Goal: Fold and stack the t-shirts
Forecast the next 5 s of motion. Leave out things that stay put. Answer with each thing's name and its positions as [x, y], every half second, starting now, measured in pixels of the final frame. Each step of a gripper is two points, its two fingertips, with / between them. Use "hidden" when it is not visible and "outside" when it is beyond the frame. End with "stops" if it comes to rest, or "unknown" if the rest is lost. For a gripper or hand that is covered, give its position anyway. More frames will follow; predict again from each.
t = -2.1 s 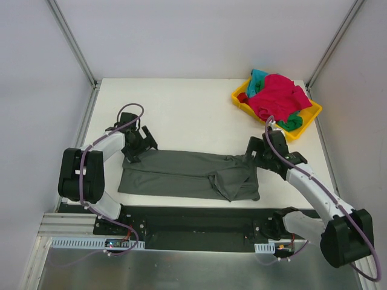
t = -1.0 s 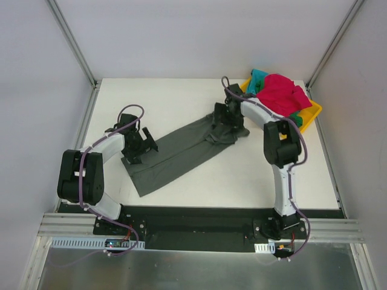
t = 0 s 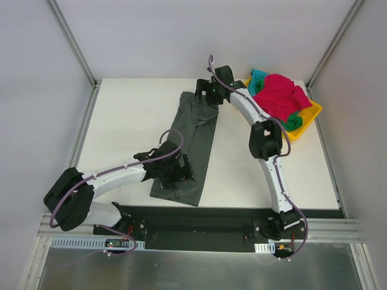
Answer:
dark grey t-shirt: [188, 149] [188, 149] [188, 149] [188, 149] [191, 155] [192, 152] [194, 144] [194, 140] stops
robot's left gripper: [177, 186]/[196, 179] [145, 174]/[164, 164] [146, 195]/[158, 189] [158, 192]/[159, 192] [157, 198]/[158, 198] [162, 180]/[162, 179] [172, 145]/[173, 145] [176, 134]/[176, 133] [176, 131]/[178, 130] [165, 134]/[182, 125] [155, 151]/[172, 142]
robot's right gripper: [193, 102]/[208, 103] [194, 166]/[209, 155] [188, 208]/[196, 193] [194, 208]/[198, 199] [195, 214]/[195, 214] [198, 199]/[198, 199] [208, 162]/[208, 162] [212, 149]/[212, 149] [212, 147]/[212, 147] [205, 148]/[221, 139] [186, 154]/[200, 148]

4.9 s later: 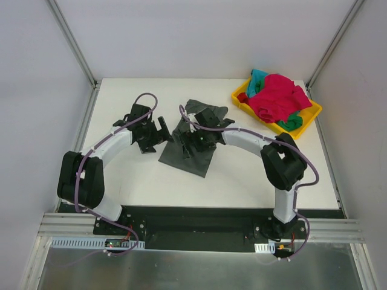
dark grey t-shirt: [193, 139] [193, 139] [193, 141] [188, 158] [183, 167] stops
robot's left gripper: [156, 150]/[173, 140] [158, 151]/[175, 142] [170, 157]/[185, 147] [169, 190]/[185, 182] [158, 166]/[175, 158] [161, 146]/[173, 138] [167, 147]/[167, 146] [163, 146]/[165, 144] [147, 158]/[164, 148] [151, 196]/[164, 188] [149, 202]/[159, 196]
robot's right gripper: [185, 157]/[198, 150] [197, 128]/[213, 124] [183, 171]/[196, 164] [197, 201]/[210, 192] [196, 167]/[212, 159] [190, 150]/[206, 143] [186, 149]/[201, 145] [187, 148]/[202, 144] [188, 167]/[202, 156] [196, 212]/[201, 193] [203, 213]/[205, 202]

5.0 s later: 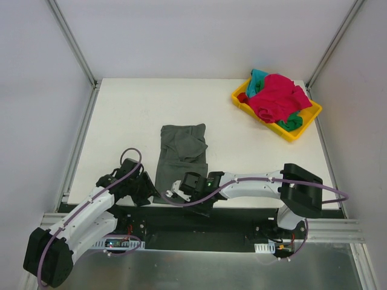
dark grey t-shirt: [181, 166] [181, 166] [183, 166] [184, 175] [181, 175] [185, 168] [188, 165] [190, 164] [190, 164] [190, 164] [187, 167]
robot's left gripper: [149, 202]/[158, 196] [155, 200]/[156, 200] [154, 199]/[155, 198] [147, 186]/[148, 186] [148, 171]/[148, 171] [160, 145]/[160, 145] [175, 135]/[175, 135] [169, 135]/[188, 129] [183, 137]/[200, 131] [185, 139]/[202, 133] [164, 148]/[183, 141]
robot's right gripper: [203, 213]/[205, 202] [204, 208]/[205, 202] [204, 205]/[204, 205] [195, 216]/[195, 216] [198, 197]/[198, 197] [214, 169]/[214, 169] [219, 160]/[219, 160] [215, 157]/[231, 152] [200, 163]/[213, 159] [204, 160]/[219, 156] [210, 152]/[226, 148]

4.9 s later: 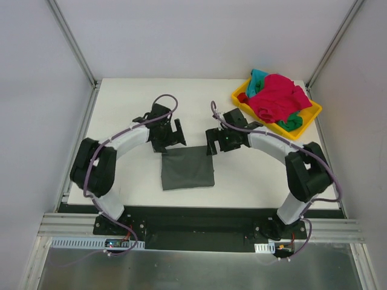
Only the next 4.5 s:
dark grey t-shirt: [187, 167] [187, 167] [189, 167] [182, 152] [155, 121] [131, 103] [127, 97] stops
robot's left gripper: [167, 150]/[186, 143] [152, 163]/[172, 156] [167, 167]/[171, 165] [167, 151]/[168, 151] [139, 117]/[140, 116] [117, 102]/[117, 102] [112, 94]/[113, 94] [106, 82]/[125, 83] [134, 113]/[155, 108] [140, 155]/[159, 150]
robot's right gripper: [208, 154]/[224, 149] [231, 165]/[248, 164] [233, 173]/[250, 172] [236, 172]/[254, 170] [242, 168]/[262, 164] [248, 164]/[269, 160] [247, 164]/[268, 160] [248, 161]/[269, 158] [248, 160]/[269, 159] [247, 164]/[267, 165]

